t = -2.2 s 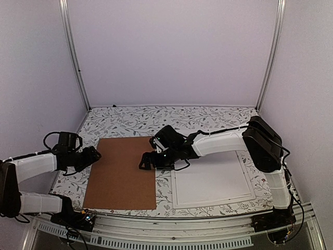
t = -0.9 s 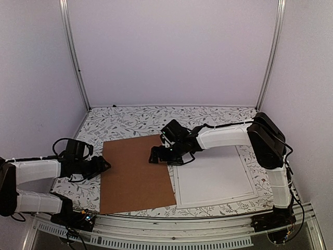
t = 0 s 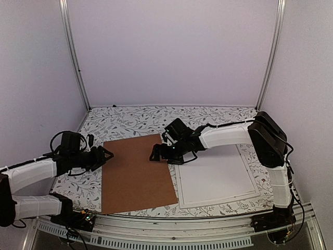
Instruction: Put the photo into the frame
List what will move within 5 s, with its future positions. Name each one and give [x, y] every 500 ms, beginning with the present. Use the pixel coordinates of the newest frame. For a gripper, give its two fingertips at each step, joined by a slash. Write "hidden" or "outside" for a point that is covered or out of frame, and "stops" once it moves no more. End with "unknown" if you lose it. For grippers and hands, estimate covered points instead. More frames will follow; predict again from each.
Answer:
robot's left gripper: [106, 162]/[113, 155] [100, 169]/[112, 162] [101, 170]/[113, 163] [99, 171]/[112, 165] [102, 170]/[113, 164] [103, 168]/[113, 162] [108, 166]/[117, 160] [98, 165]/[110, 159] [94, 168]/[107, 162] [101, 169]/[113, 162] [103, 173]/[114, 167]
robot's right gripper: [151, 160]/[168, 163] [150, 160]/[168, 163] [150, 160]/[167, 163] [150, 160]/[167, 163] [150, 159]/[166, 163] [152, 161]/[167, 166] [149, 164]/[164, 170] [149, 165]/[165, 170] [150, 164]/[166, 169] [151, 164]/[168, 169] [152, 163]/[170, 167]

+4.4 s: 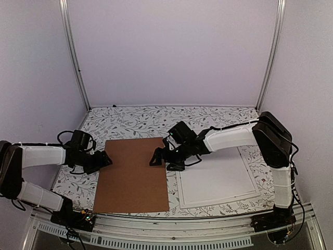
brown backing board: [133, 174] [136, 174] [137, 174] [139, 175] [141, 176] [142, 176] [142, 176] [145, 176] [147, 175] [144, 175] [143, 174]
white picture frame: [211, 164] [211, 164] [212, 164] [212, 164] [212, 164] [212, 164] [213, 163] [220, 161] [223, 160] stops
robot's left gripper: [100, 169]/[112, 163] [103, 173]/[114, 166] [104, 172]/[115, 166] [103, 171]/[114, 165] [108, 172]/[118, 166] [104, 173]/[116, 167] [106, 173]/[117, 167] [110, 175]/[121, 169] [119, 176]/[127, 170] [107, 149]/[119, 145] [103, 151]/[116, 146]
robot's right gripper: [151, 164]/[168, 169] [152, 163]/[170, 167] [154, 161]/[170, 167] [155, 162]/[168, 169] [145, 150]/[156, 158] [153, 160]/[168, 166] [159, 167]/[175, 171] [169, 165]/[186, 168] [167, 164]/[184, 166] [160, 162]/[175, 163] [164, 164]/[180, 164]

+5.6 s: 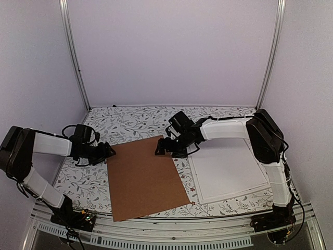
brown backing board: [143, 174] [142, 174] [143, 173] [142, 169] [141, 165] [140, 161] [137, 160] [134, 163] [134, 168] [132, 171] [130, 172]
robot's left gripper: [105, 159]/[115, 153] [107, 158]/[115, 151] [107, 155]/[114, 148] [108, 143]/[113, 136] [118, 117]/[122, 112] [133, 106]/[137, 103] [142, 105]/[148, 101] [135, 115]/[145, 111] [130, 125]/[135, 124] [126, 131]/[127, 131] [119, 132]/[119, 132]
robot's right gripper: [156, 154]/[173, 157] [156, 152]/[171, 157] [157, 151]/[172, 157] [159, 150]/[173, 157] [159, 151]/[171, 158] [157, 156]/[167, 165] [154, 161]/[163, 170] [154, 164]/[163, 172] [154, 164]/[163, 172] [154, 164]/[163, 173] [161, 153]/[173, 159]

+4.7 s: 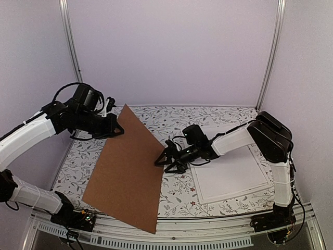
brown backing board: [131, 172] [129, 170] [130, 163] [131, 157] [128, 155] [124, 154] [118, 152] [107, 143] [112, 136] [134, 137] [160, 147]
white picture frame: [223, 160] [223, 160] [223, 160] [223, 160] [223, 160] [222, 160] [208, 162] [189, 165] [186, 165] stops
robot's left gripper: [123, 133]/[124, 132] [115, 131]/[116, 131] [114, 128]/[114, 128] [109, 122]/[109, 121] [105, 121]/[105, 121] [102, 120]/[102, 120] [95, 121]/[95, 121] [83, 111]/[84, 110] [86, 100]/[86, 100] [108, 105]/[108, 105] [139, 117]/[139, 117]
robot's right gripper: [156, 163]/[166, 171] [171, 142]/[184, 147] [185, 144]/[202, 147] [186, 156]/[204, 157] [180, 166]/[197, 166] [176, 167]/[193, 167] [159, 168]/[176, 168] [135, 164]/[150, 167] [172, 134]/[189, 138] [209, 128]/[227, 131] [226, 125]/[244, 130]

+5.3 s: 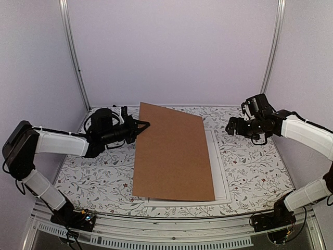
brown backing board: [173, 154] [180, 154] [185, 154] [185, 156] [185, 157] stops
robot's left gripper: [149, 124]/[149, 124] [159, 130]/[159, 129] [161, 129]/[161, 128] [162, 130]/[162, 129] [162, 132]/[162, 132] [161, 133]/[161, 133] [162, 133]/[162, 133] [163, 132]/[163, 131] [163, 133]/[163, 133] stops
robot's right gripper: [227, 129]/[245, 133] [226, 130]/[245, 134] [226, 132]/[245, 135] [227, 133]/[245, 136] [227, 134]/[245, 137] [227, 135]/[245, 137] [227, 135]/[245, 138] [227, 135]/[245, 138] [227, 136]/[245, 139] stops

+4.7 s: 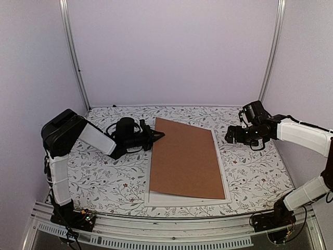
robot's left gripper: [163, 134]/[163, 134] [164, 136]/[164, 136] [163, 139]/[165, 135] [162, 145]/[166, 138] [161, 148]/[167, 142] [160, 148]/[167, 142] [158, 146]/[165, 141] [155, 146]/[163, 141] [154, 146]/[163, 142] [153, 146]/[162, 141] [151, 140]/[160, 137]

